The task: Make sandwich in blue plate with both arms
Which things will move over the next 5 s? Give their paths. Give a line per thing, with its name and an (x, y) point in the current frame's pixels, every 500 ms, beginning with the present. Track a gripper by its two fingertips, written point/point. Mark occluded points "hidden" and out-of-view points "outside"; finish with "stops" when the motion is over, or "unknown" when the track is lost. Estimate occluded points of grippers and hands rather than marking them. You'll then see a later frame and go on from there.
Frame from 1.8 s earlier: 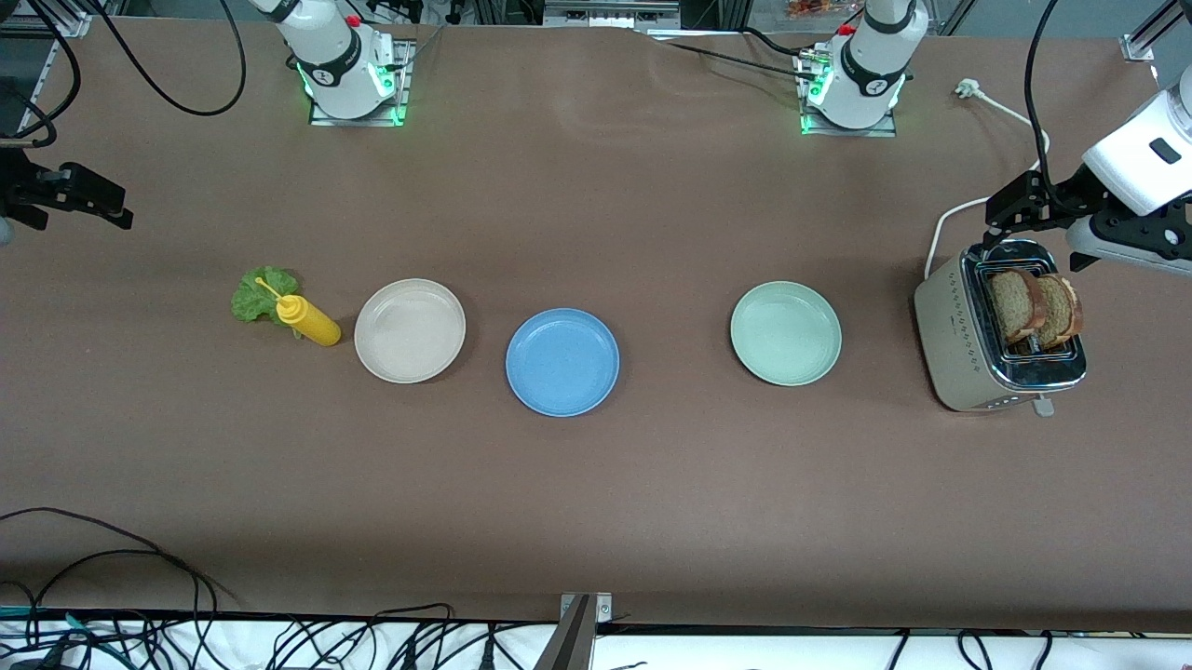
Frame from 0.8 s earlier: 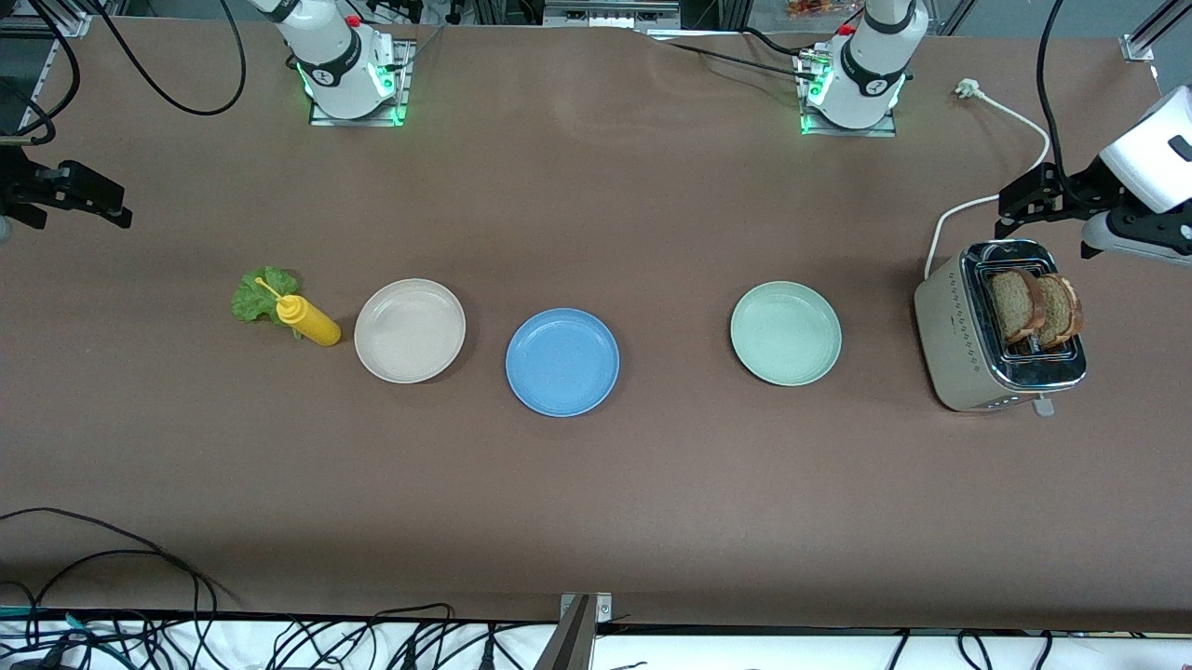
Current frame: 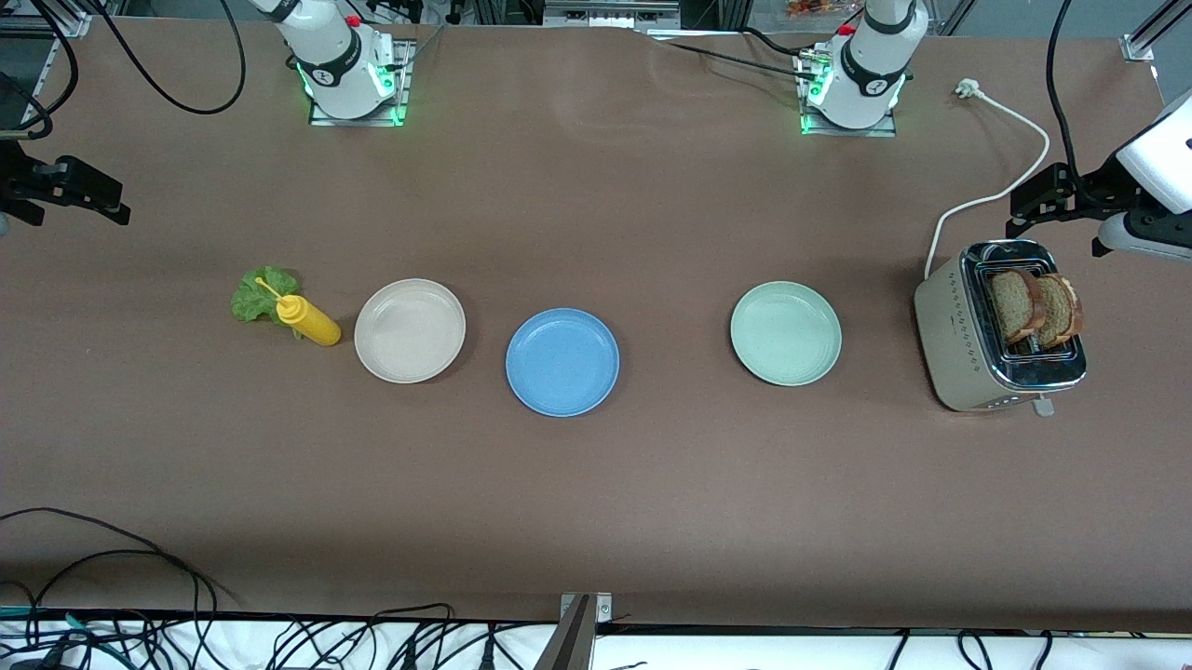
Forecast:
robot's left gripper: (1011, 231)/(1091, 248) (1011, 231)/(1091, 248) (1010, 232)/(1090, 249) (1008, 232)/(1088, 250) (1009, 233)/(1090, 250) (1012, 238)/(1093, 255) (1011, 238)/(1092, 255) (1011, 241)/(1092, 257) (1039, 258)/(1117, 268) (1028, 297)/(1093, 301) (1004, 303)/(1058, 303)

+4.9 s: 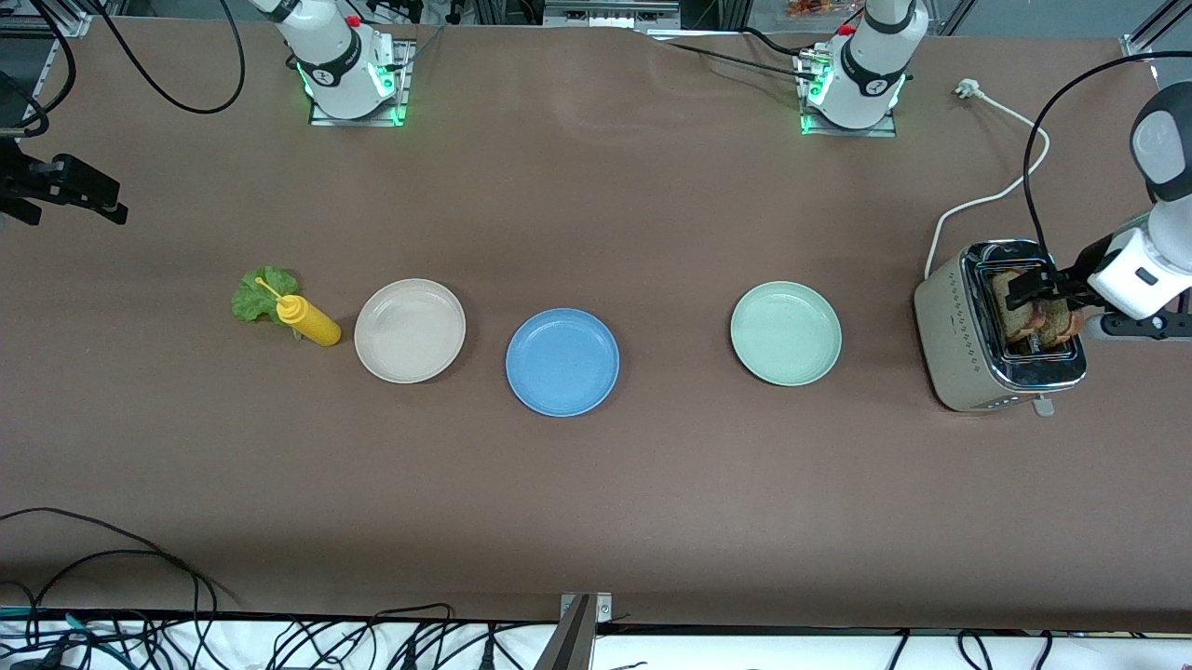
slice of toast: (1008, 309) (1008, 309) (1008, 309) (1012, 310) (1021, 315) (992, 317) (892, 299) (775, 280) (683, 277) (611, 292) (578, 322)
robot's left gripper: (1009, 303)/(1066, 304) (1000, 304)/(1047, 303) (1006, 305)/(1037, 304) (1020, 308)/(1028, 308) (1052, 314)/(1057, 314) (1021, 293)/(1028, 294) (905, 274)/(911, 275) (783, 249)/(789, 250) (689, 251)/(694, 252) (613, 268)/(618, 270) (569, 305)/(574, 306)

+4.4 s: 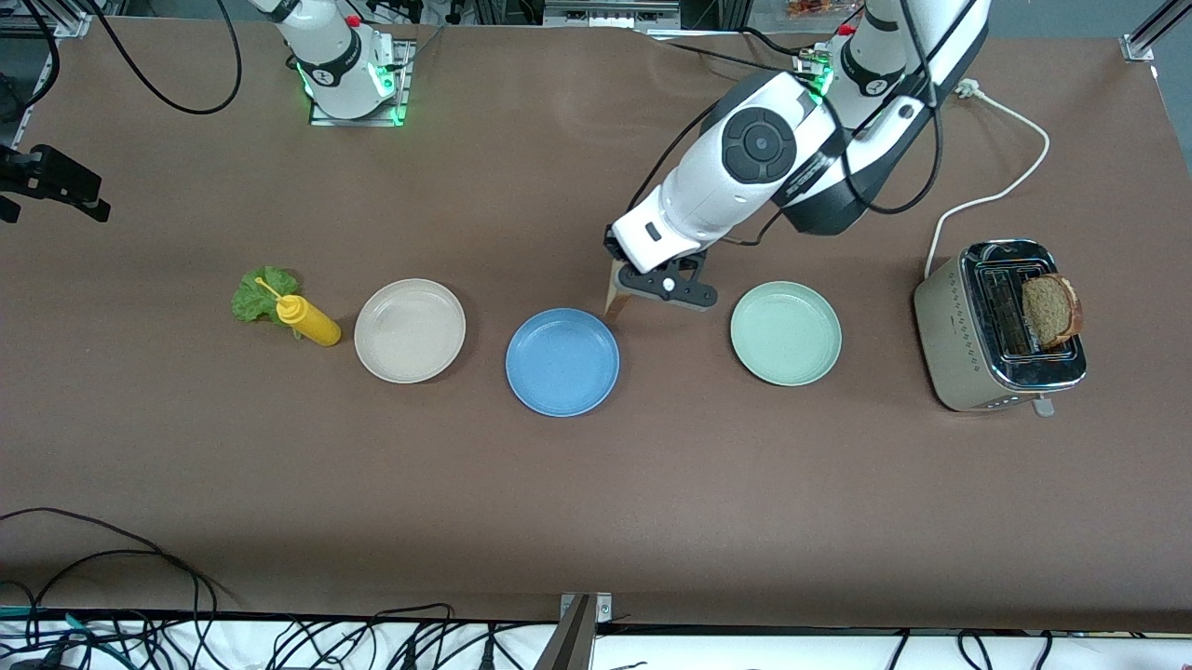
slice of toast: (617, 287) (584, 317) (555, 345) (552, 348) (553, 348) (558, 354) (568, 361) stops
robot's left gripper: (625, 264)/(630, 266) (571, 298)/(575, 300) (562, 336)/(566, 337) (561, 340)/(565, 341) (557, 338)/(564, 340) (549, 345)/(584, 350) (583, 337)/(633, 346) (625, 324)/(680, 335) (607, 302)/(664, 316) (611, 275)/(669, 293) (729, 283)/(797, 291)
robot's right gripper: (18, 215)/(102, 214) (19, 215)/(103, 215) (20, 215)/(103, 215) (21, 216)/(104, 216) (31, 225)/(110, 224) (46, 239)/(123, 238) (52, 242)/(127, 242) (48, 254)/(117, 252) (128, 303)/(179, 283) (183, 314)/(219, 282) (216, 328)/(241, 288)

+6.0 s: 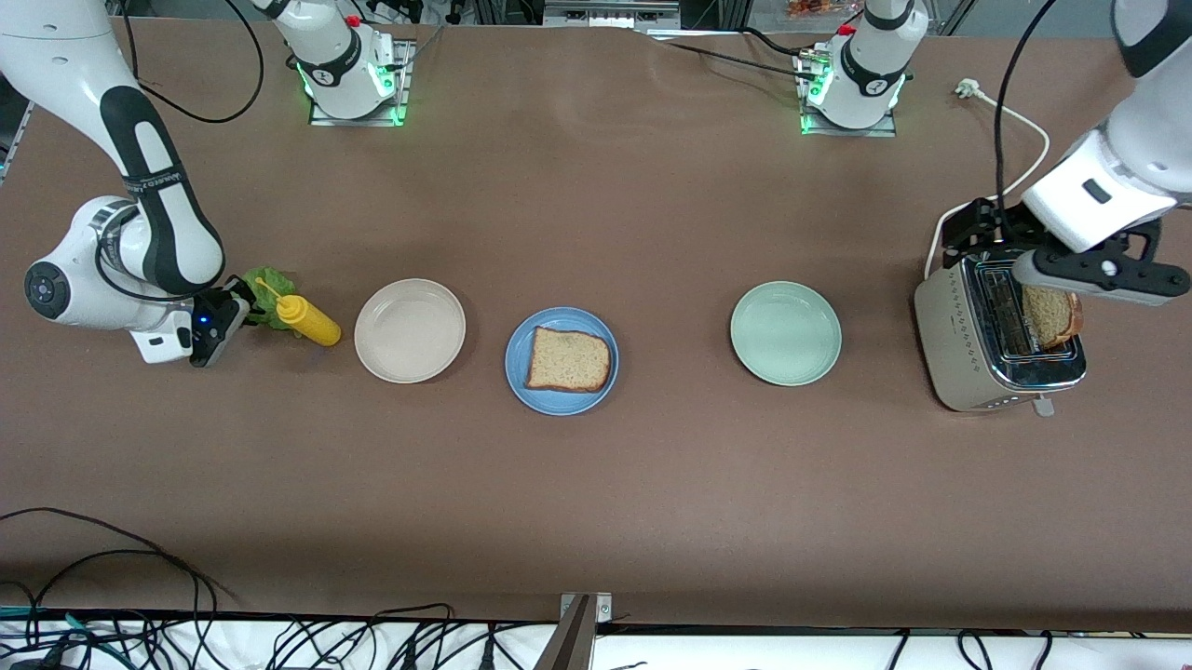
green lettuce leaf: (266, 298) (229, 276) (191, 254) (178, 234) (286, 231) (425, 267) (525, 320) (568, 348) (570, 351) (564, 350) (559, 352)
robot's left gripper: (946, 261)/(1024, 275) (971, 256)/(1050, 270) (983, 251)/(1061, 264) stops
robot's right gripper: (251, 322)/(258, 310) (231, 305)/(232, 304) (177, 268)/(177, 267) (155, 231)/(156, 229) (284, 225)/(285, 224) (429, 279)/(430, 278) (524, 331)/(525, 331) (562, 360)/(563, 361) (567, 358)/(576, 359) (538, 347)/(580, 351) (483, 338)/(534, 339)

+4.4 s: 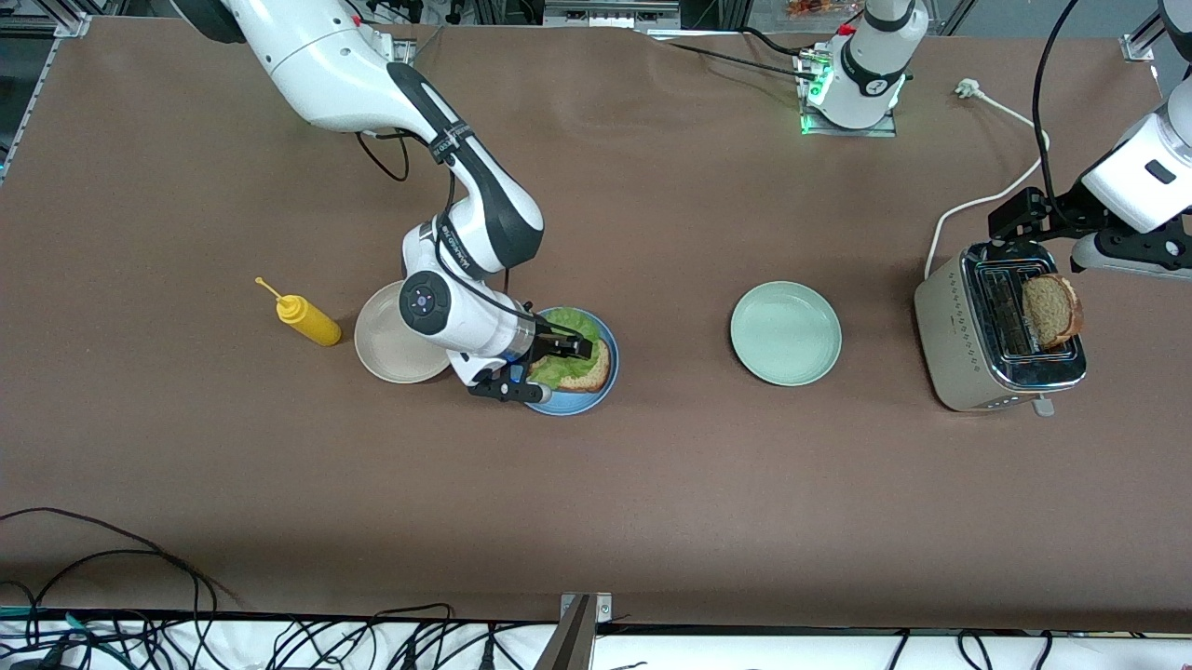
robot's right gripper: (547, 351)/(584, 354) (497, 338)/(547, 339) (380, 340)/(437, 341) (252, 328)/(313, 316) (162, 318)/(217, 293) (139, 320)/(174, 279) (218, 345)/(231, 297) (286, 359)/(291, 311) (314, 351)/(313, 303) (324, 333)/(323, 313) (315, 321)/(314, 317)

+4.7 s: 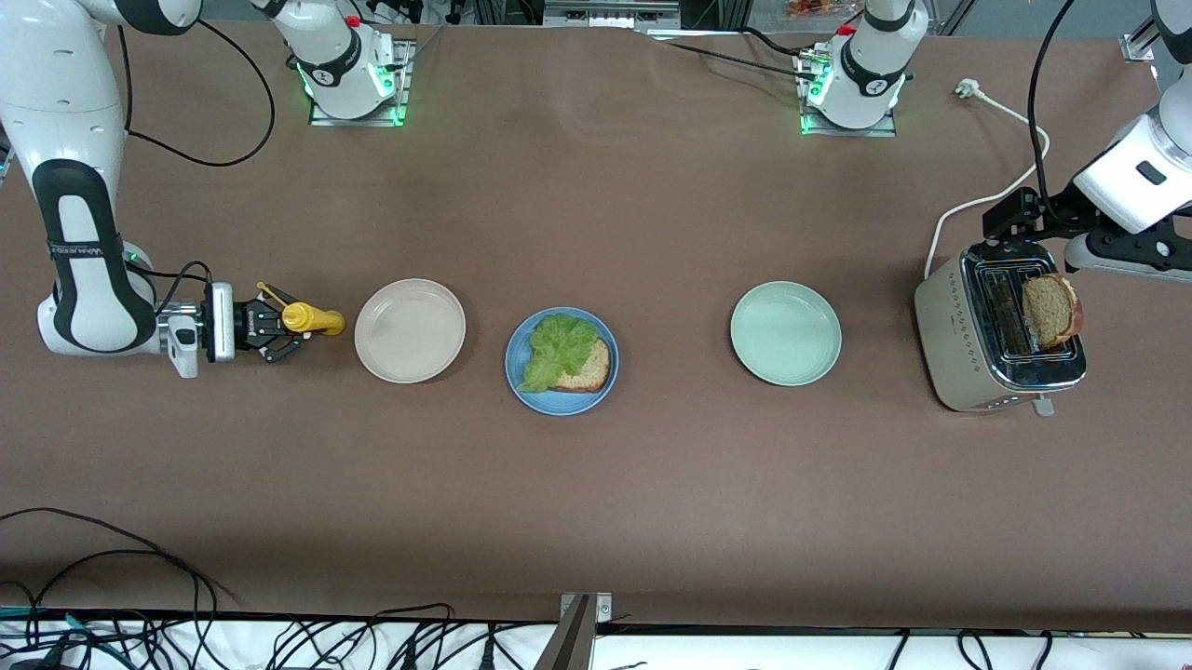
yellow mustard bottle: (309, 316) (333, 322) (356, 328) (393, 336) (394, 340) (420, 339) (430, 332) (427, 323) (394, 311) (368, 310) (343, 316)
robot's right gripper: (325, 329)/(324, 316) (295, 314)/(295, 311) (284, 323)/(285, 319) (364, 338)/(366, 333) (381, 353)/(383, 347) (413, 348)/(413, 343) (418, 332)/(418, 327) (411, 327)/(411, 322) (401, 317)/(402, 312) (357, 311)/(359, 306) (326, 321)/(326, 315)

